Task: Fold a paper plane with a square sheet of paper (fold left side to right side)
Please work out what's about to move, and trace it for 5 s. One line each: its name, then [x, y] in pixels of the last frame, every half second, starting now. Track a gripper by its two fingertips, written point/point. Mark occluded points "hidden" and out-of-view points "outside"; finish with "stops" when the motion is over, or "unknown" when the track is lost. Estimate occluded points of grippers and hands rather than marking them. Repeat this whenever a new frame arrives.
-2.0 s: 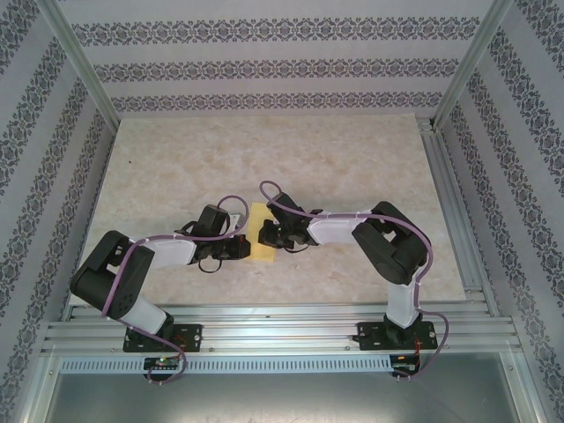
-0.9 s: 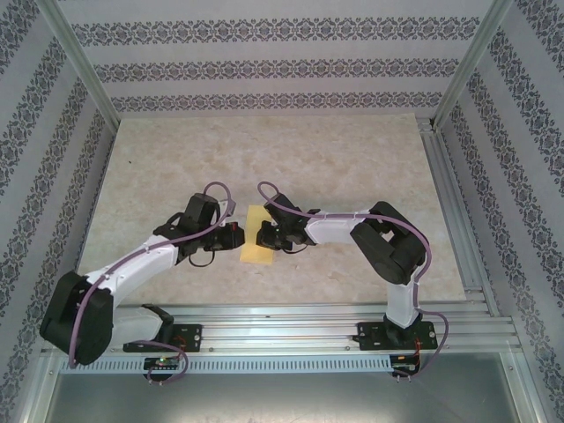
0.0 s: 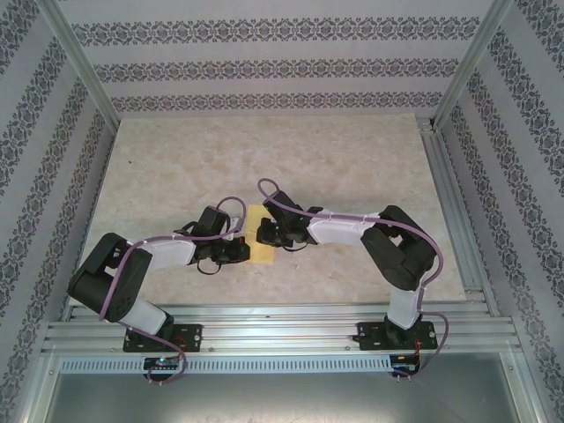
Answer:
yellow paper sheet: [259, 234] [259, 234] [270, 235] stops
robot's left gripper: [250, 257]/[250, 257] [250, 257]/[250, 257] [251, 255]/[251, 255] [251, 255]/[251, 255] [247, 226]/[258, 226] [250, 240]/[261, 241] [263, 238]/[264, 238] [266, 221]/[266, 221] [264, 227]/[264, 227] stops
robot's right gripper: [259, 240]/[261, 240] [254, 246]/[255, 246] [268, 240]/[270, 241] [287, 233]/[290, 234] [324, 209]/[334, 213] [317, 226]/[326, 230] [315, 227]/[323, 231] [289, 231]/[296, 239] [285, 225]/[289, 233] stops

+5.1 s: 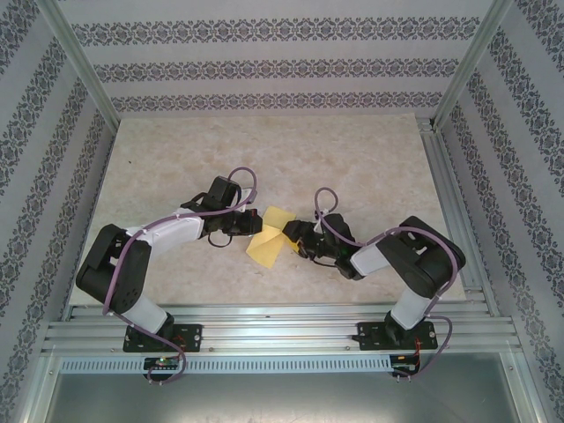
yellow paper sheet: [271, 236] [271, 236] [270, 234] [270, 223] [269, 212] [268, 207] [266, 203] [264, 200] [274, 197] [259, 217] [270, 228]
robot's left gripper: [262, 228]/[262, 228] [262, 229]/[262, 229] [245, 229]/[258, 227] [238, 225]/[250, 212] [251, 218]/[256, 201] [253, 221]/[258, 205] [257, 210]/[259, 202] [257, 208]/[257, 208] [265, 213]/[266, 213] [257, 222]/[257, 222] [270, 235]/[283, 250]
robot's right gripper: [280, 231]/[286, 240] [276, 232]/[279, 237] [278, 234]/[278, 234] [284, 205]/[284, 205] [279, 204]/[279, 204] [277, 200]/[277, 200] [274, 203]/[274, 203] [282, 203]/[284, 206] [356, 201]/[373, 209] [368, 215]/[387, 223] [376, 214]/[406, 227]

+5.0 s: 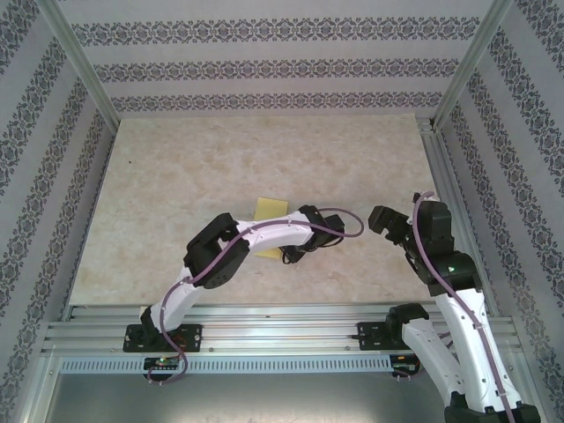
robot's left gripper: [271, 235]/[284, 250] [237, 215]/[265, 219] [228, 240]/[248, 231] [231, 243]/[250, 234] [236, 245]/[253, 235] [244, 243]/[259, 232] [262, 240]/[269, 236] [264, 241]/[270, 238] [263, 239]/[266, 238] [263, 241]/[263, 241] [261, 242]/[261, 242]
robot's right gripper: [376, 213]/[407, 226] [356, 207]/[372, 213] [277, 226]/[285, 229] [267, 226]/[273, 228] [272, 228]/[277, 230] [272, 227]/[276, 229] [273, 227]/[277, 229] [273, 227]/[277, 229] [272, 226]/[277, 229] [283, 221]/[292, 221] [268, 259]/[278, 253]

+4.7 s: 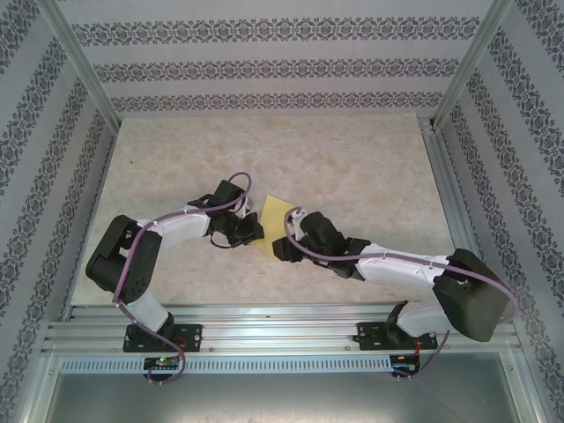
robot's left gripper: [263, 240]/[264, 239] [261, 242]/[261, 242] [259, 245]/[259, 244] [261, 241]/[261, 241] [262, 239]/[262, 239] [261, 240]/[262, 240] [261, 240]/[261, 240] [260, 241]/[262, 240] [247, 235]/[266, 225] [273, 204]/[276, 203] [277, 215]/[277, 215]
robot's right gripper: [274, 244]/[284, 241] [262, 258]/[271, 251] [258, 253]/[267, 246] [265, 266]/[274, 256] [262, 264]/[270, 254] [264, 262]/[273, 251] [260, 260]/[269, 249] [264, 249]/[264, 249] [267, 246]/[267, 246] stops

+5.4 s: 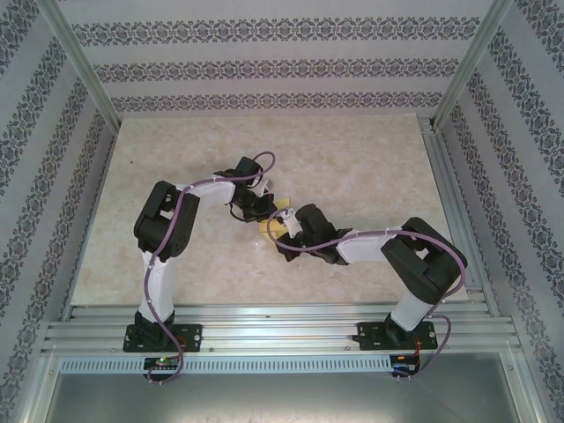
robot's left gripper: [276, 220]/[276, 219] [275, 219]/[275, 219] [275, 219]/[276, 219] [275, 219]/[275, 219] [275, 219]/[275, 219] [275, 219]/[275, 219] [275, 219]/[275, 219] [275, 218]/[275, 218] [274, 218]/[274, 218] [268, 206]/[273, 205] [269, 213]/[269, 213]

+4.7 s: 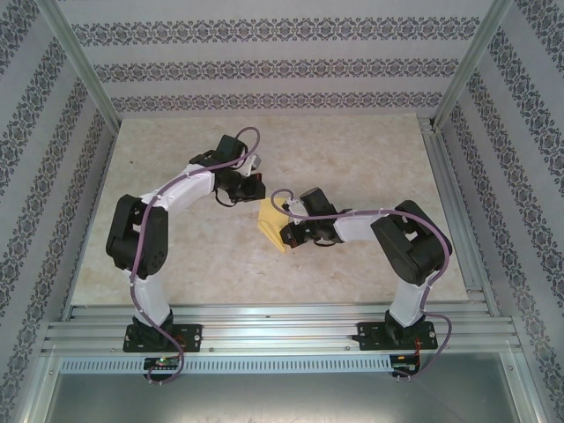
robot's left gripper: [264, 198]/[265, 198] [273, 219]/[273, 219] [274, 227]/[274, 227] [269, 235]/[269, 235] stops
robot's right gripper: [281, 238]/[281, 238] [279, 239]/[279, 239] [278, 239]/[278, 239] [278, 239]/[278, 239] [280, 240]/[283, 239] [283, 243]/[283, 243] [271, 238]/[271, 238] [269, 243]/[269, 243] [275, 251]/[275, 251] [287, 254]/[287, 254] [280, 245]/[280, 245]

